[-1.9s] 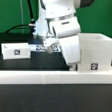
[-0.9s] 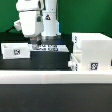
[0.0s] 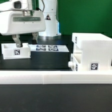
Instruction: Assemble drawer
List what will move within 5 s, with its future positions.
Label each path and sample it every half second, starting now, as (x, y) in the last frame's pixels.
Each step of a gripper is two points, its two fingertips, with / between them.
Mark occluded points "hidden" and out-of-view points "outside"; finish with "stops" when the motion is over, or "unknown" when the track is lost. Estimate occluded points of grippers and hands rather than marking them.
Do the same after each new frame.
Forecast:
white drawer with knob: (16, 51) (16, 51) (16, 51) (16, 51) (16, 51) (16, 51) (23, 51) (28, 50) (31, 49) (34, 49) (38, 49)
gripper: (20, 47)/(33, 45) (13, 44)/(29, 42) (14, 44)/(31, 43) (16, 46)/(32, 45) (18, 52)/(33, 51) (21, 52)/(31, 52) (27, 52)/(28, 52) (43, 51)/(44, 51) (43, 49)/(44, 49) (41, 50)/(42, 49) (40, 50)/(40, 50)

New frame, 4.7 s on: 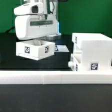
white drawer with knob: (36, 49) (39, 49) (43, 48) (45, 49) (45, 50) (47, 51) (51, 51) (54, 51) (57, 51) (60, 52) (61, 52)
gripper: (41, 49)/(41, 49) (39, 50)/(40, 50) (42, 48)/(42, 48) (37, 50)/(37, 50) (41, 50)/(41, 49) (43, 49)/(44, 49) (47, 50)/(47, 49) (51, 50)/(51, 49) (51, 50)/(51, 49) (54, 50)/(54, 50) (55, 51)/(55, 50)

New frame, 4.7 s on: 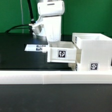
white drawer with knob: (61, 52) (61, 52) (62, 52) (63, 52) (66, 52) (69, 52) (73, 52) (74, 53) stops
gripper: (55, 51)/(55, 50) (55, 51)/(55, 50) (55, 50)/(55, 50) (57, 50)/(57, 50) (58, 50)/(58, 50) (60, 51)/(60, 50) (64, 51)/(64, 51) (66, 52)/(64, 50) (66, 46)/(63, 42) (54, 38)/(51, 35) (50, 42)/(47, 38)

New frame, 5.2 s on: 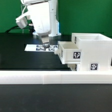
white drawer with knob: (74, 53) (76, 53) (79, 53) (80, 53) stops
gripper: (46, 47)/(45, 42) (51, 52)/(48, 47) (66, 57)/(61, 50) (66, 57)/(61, 50) (65, 58)/(60, 51) (64, 60)/(59, 53) (65, 62)/(58, 56) (64, 63)/(59, 56) (65, 58)/(58, 52) (65, 58)/(57, 53) (66, 58)/(60, 53)

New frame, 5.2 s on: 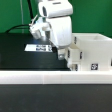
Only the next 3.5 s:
white drawer with knob: (80, 53) (80, 53) (83, 51) (84, 53) (86, 53) (88, 53) stops
gripper: (60, 58)/(55, 53) (61, 55)/(55, 50) (68, 55)/(62, 50) (69, 57)/(65, 52) (71, 58)/(66, 53) (74, 58)/(69, 52) (66, 59)/(61, 53) (48, 53)/(46, 50)

